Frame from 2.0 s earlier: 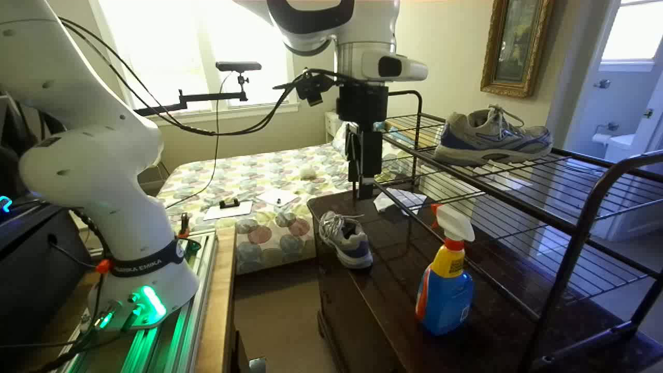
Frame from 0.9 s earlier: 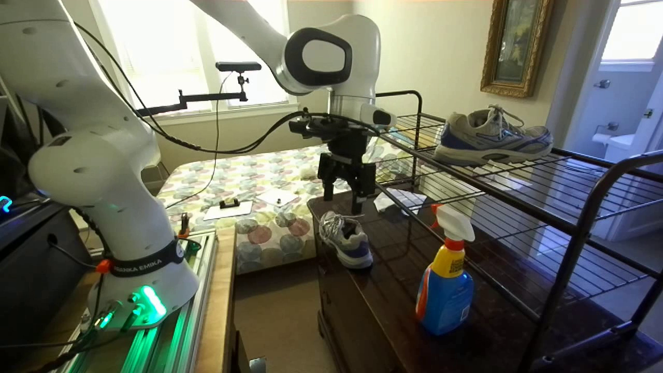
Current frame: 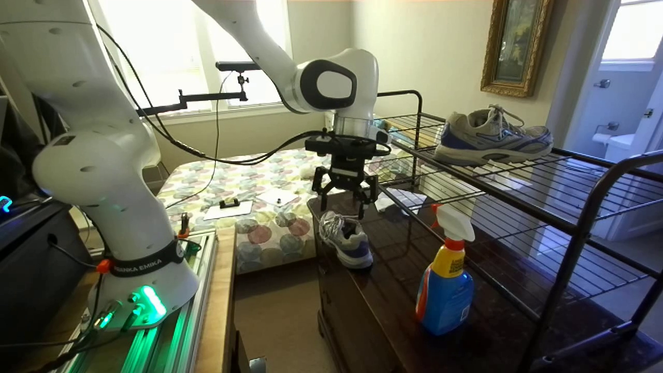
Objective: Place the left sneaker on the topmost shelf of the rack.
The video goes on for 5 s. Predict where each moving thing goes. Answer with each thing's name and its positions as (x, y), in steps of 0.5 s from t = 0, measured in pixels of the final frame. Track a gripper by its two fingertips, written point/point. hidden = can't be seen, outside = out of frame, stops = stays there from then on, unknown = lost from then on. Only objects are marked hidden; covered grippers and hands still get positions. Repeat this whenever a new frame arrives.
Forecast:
grey and blue sneaker: (346, 240) (346, 240) (346, 240) (346, 240) (346, 240) (346, 240) (346, 241) (347, 242) (349, 243) (341, 239) (329, 225)
gripper: (360, 219)/(326, 212) (347, 224)/(311, 219) (341, 222)/(311, 223) (337, 227)/(312, 231) (353, 230)/(328, 235) (355, 241)/(328, 245) (354, 246)/(329, 249) (352, 249)/(338, 250) (348, 250)/(343, 251) (333, 247)/(329, 247) (318, 229)/(313, 229)

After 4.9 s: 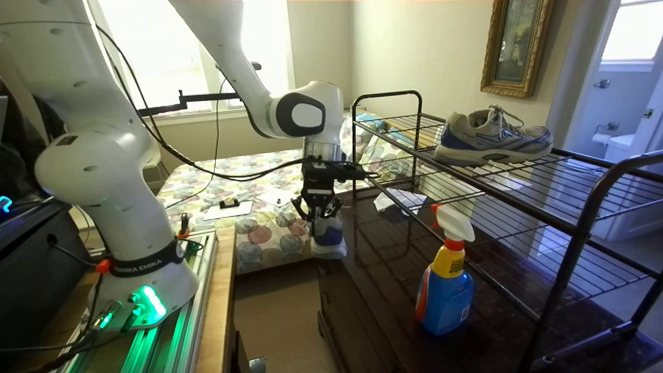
grey and blue sneaker: (328, 230) (329, 210) (329, 190) (345, 165) (361, 140) (370, 134) (386, 114) (415, 106) (430, 111) (435, 116) (441, 114)
gripper: (318, 236)/(314, 236) (314, 199)/(309, 199) (312, 193)/(307, 193) (319, 160)/(314, 161) (342, 137)/(338, 137) (352, 138)/(347, 138) (361, 118)/(357, 118) (391, 106)/(388, 106) (399, 112)/(396, 111) (404, 118)/(402, 118) (408, 111)/(405, 110)

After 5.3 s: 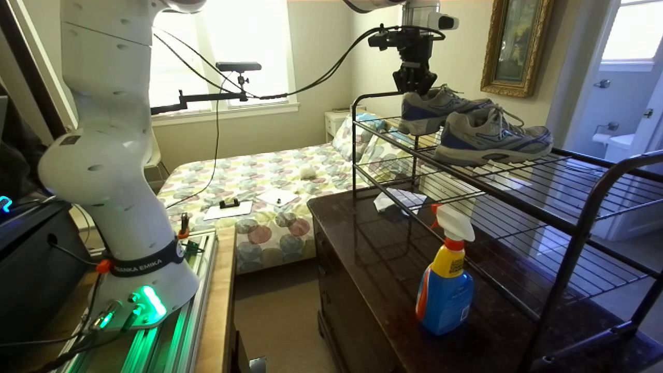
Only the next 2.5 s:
grey and blue sneaker: (444, 113) (451, 117) (457, 121) (458, 128) stops
gripper: (413, 112)/(410, 111) (420, 116)/(417, 116) (427, 118)/(424, 117) (429, 126)/(425, 125) (436, 124)/(423, 121) (451, 87)/(424, 88)

